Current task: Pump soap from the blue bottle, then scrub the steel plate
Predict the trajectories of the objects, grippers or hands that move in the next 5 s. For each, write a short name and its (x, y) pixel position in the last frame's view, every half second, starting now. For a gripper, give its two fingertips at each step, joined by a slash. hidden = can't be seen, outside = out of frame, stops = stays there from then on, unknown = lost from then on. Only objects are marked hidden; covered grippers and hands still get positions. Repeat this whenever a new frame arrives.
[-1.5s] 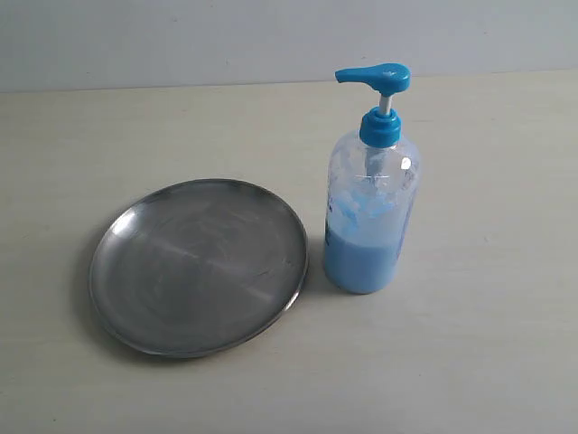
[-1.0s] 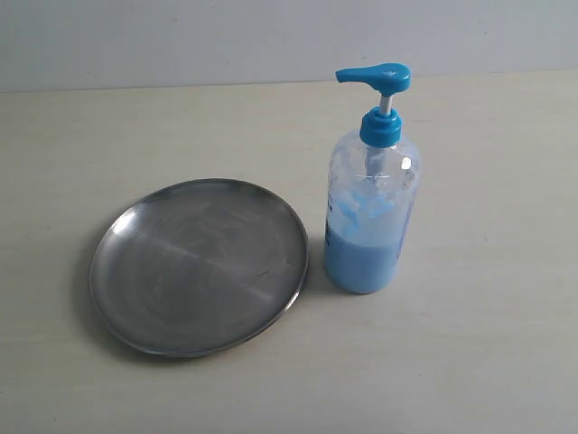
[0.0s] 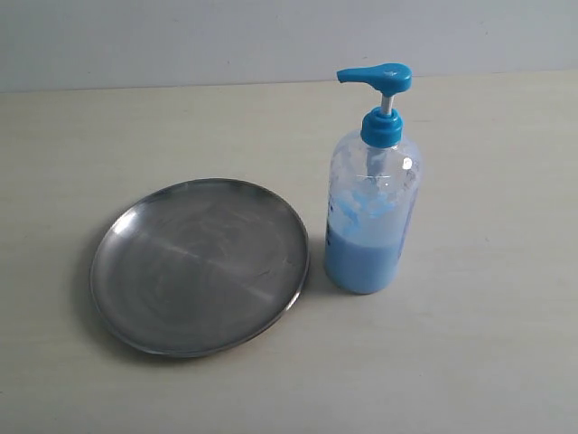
robot's right gripper: outside outside outside outside outside (519, 180)/(519, 180) (486, 231)/(487, 231) (446, 265)/(447, 265) (425, 262)/(426, 262) (466, 261)/(466, 261) (398, 295)/(398, 295)

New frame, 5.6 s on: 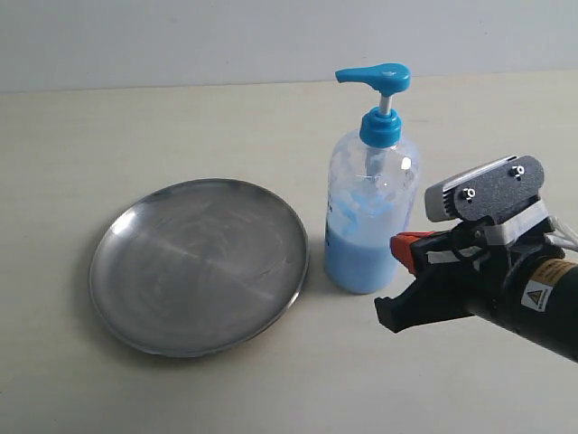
robot's right gripper: (393, 248)/(394, 248) (403, 237)/(403, 237) (403, 236)/(403, 236) (403, 236)/(403, 236) (403, 236)/(403, 236) (403, 236)/(403, 236) (403, 236)/(403, 236) (395, 240)/(411, 232) (366, 253)/(439, 219) (379, 257)/(453, 221) (361, 255)/(431, 217)

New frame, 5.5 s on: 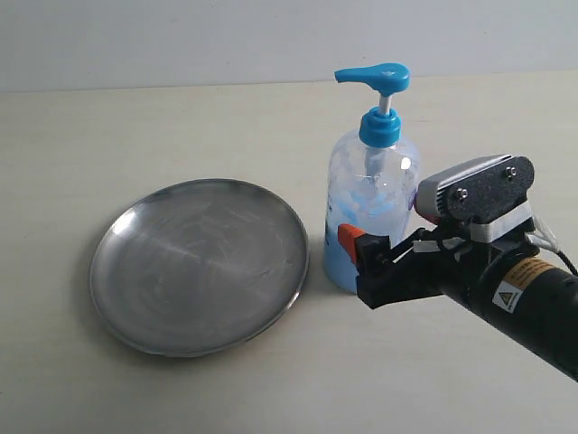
blue soap pump bottle: (370, 195) (362, 193) (357, 190) (353, 187) (359, 179) (378, 172) (391, 167) (392, 165) (388, 165) (381, 167) (368, 176)
robot's right gripper: (340, 236)/(410, 205) (334, 222)/(405, 200) (326, 226)/(407, 205) (314, 190)/(397, 182) (320, 180)/(404, 174) (340, 169)/(438, 170) (344, 160)/(441, 155) (352, 146)/(444, 140) (353, 144)/(429, 137) (332, 155)/(405, 135) (317, 170)/(387, 142)

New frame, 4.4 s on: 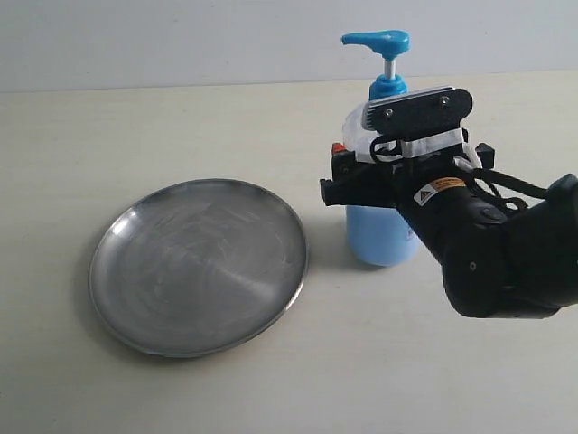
blue soap pump bottle: (385, 165) (369, 175) (360, 182) (349, 187) (346, 190) (337, 189) (335, 187) (333, 185) (330, 185) stops
robot's right gripper: (336, 151)/(410, 135) (319, 167)/(390, 140) (308, 180)/(375, 147) (297, 188)/(362, 153) (294, 195)/(360, 156) (289, 193)/(354, 152) (287, 192)/(350, 150) (287, 192)/(350, 150) (281, 193)/(343, 150) stops

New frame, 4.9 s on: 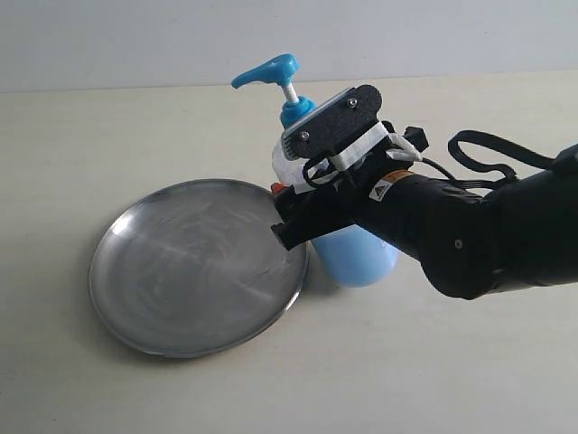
blue soap pump bottle: (328, 186) (327, 186) (326, 186) (325, 187) (325, 187) (320, 189) (316, 190) stops
robot's left gripper: outside outside outside outside outside outside outside outside outside outside (4, 81)/(4, 81)
robot's right gripper: (279, 194)/(340, 150) (278, 194)/(340, 151) (277, 194)/(339, 151) (276, 195)/(338, 151) (276, 195)/(337, 151) (271, 199)/(329, 151) (265, 199)/(323, 151) stops

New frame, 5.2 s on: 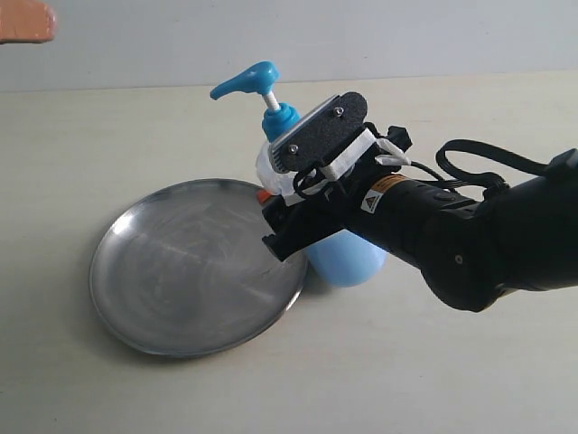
blue soap pump bottle: (314, 190) (314, 190) (314, 190) (314, 190) (314, 190) (314, 190) (314, 190) (314, 190) (316, 190) (320, 189) (327, 187)
robot's left gripper: (43, 20)/(43, 20) outside outside (208, 9)/(208, 9) (246, 47)/(246, 48) (255, 47)/(256, 47) (265, 65)/(266, 65) (264, 67)/(264, 67) (275, 77)/(275, 77) (275, 91)/(275, 91) (292, 101)/(292, 101)

